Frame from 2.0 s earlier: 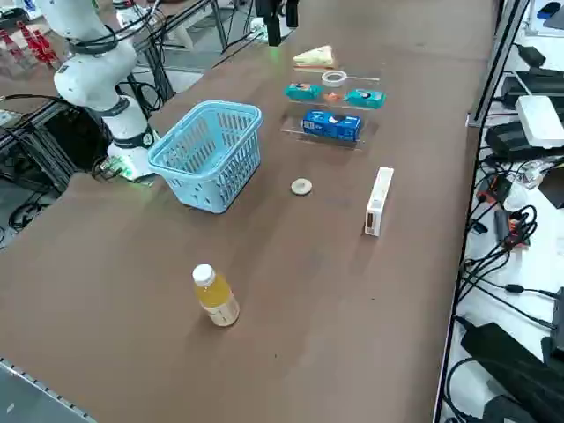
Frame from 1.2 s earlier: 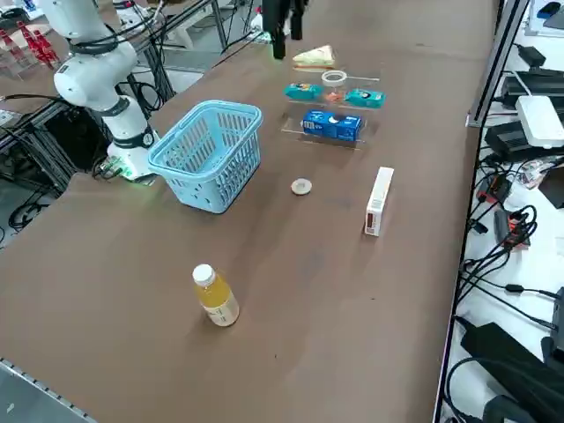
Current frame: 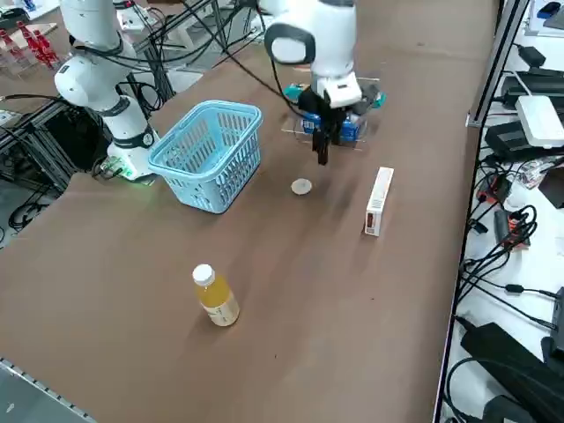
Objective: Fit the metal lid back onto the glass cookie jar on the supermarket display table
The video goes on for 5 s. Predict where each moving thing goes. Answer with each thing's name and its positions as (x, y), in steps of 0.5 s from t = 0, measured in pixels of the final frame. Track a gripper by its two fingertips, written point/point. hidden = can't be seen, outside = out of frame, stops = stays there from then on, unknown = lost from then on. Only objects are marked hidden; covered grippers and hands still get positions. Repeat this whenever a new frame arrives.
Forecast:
round metal lid with knob: (301, 186) (301, 186) (301, 186) (301, 186) (301, 186) (301, 186) (307, 181) (314, 174) (325, 155) (344, 104) (345, 82)
gripper: (322, 164)/(335, 144) (310, 180)/(323, 162) (300, 186)/(314, 168) (296, 188)/(310, 171) (295, 191)/(308, 174) (296, 191)/(306, 179) (298, 189)/(303, 183) (301, 188)/(306, 183) (324, 160)/(328, 155) (345, 104)/(349, 99) (342, 76)/(346, 71)

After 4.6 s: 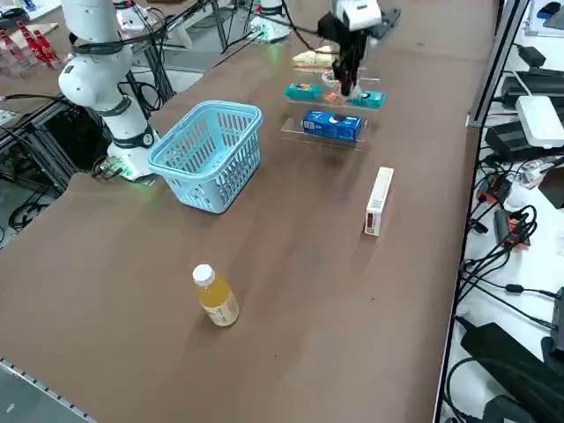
round metal lid with knob: (349, 91) (343, 79) (337, 68) (336, 71) (335, 73) (334, 74) stops
gripper: (346, 94)/(351, 89) (341, 73)/(345, 68) (337, 70)/(341, 66) (335, 72)/(339, 69) (333, 71)/(338, 68) (331, 74)/(336, 71) stops

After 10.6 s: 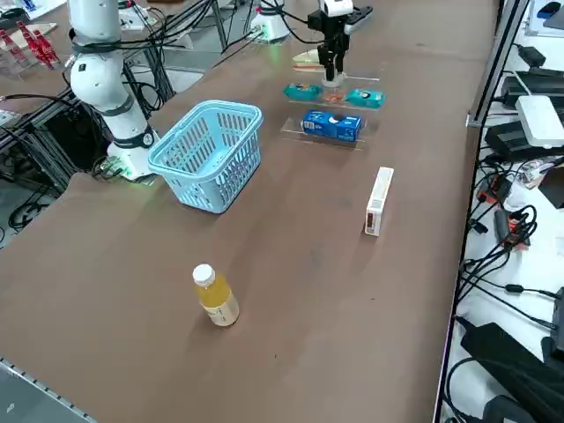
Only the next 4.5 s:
gripper: (331, 80)/(339, 73) (332, 73)/(341, 66) (330, 68)/(341, 60) (324, 65)/(337, 56) (296, 68)/(312, 53) (257, 47)/(275, 29) (254, 43)/(271, 26) (265, 41)/(280, 24) (274, 40)/(289, 22) (275, 41)/(290, 24)

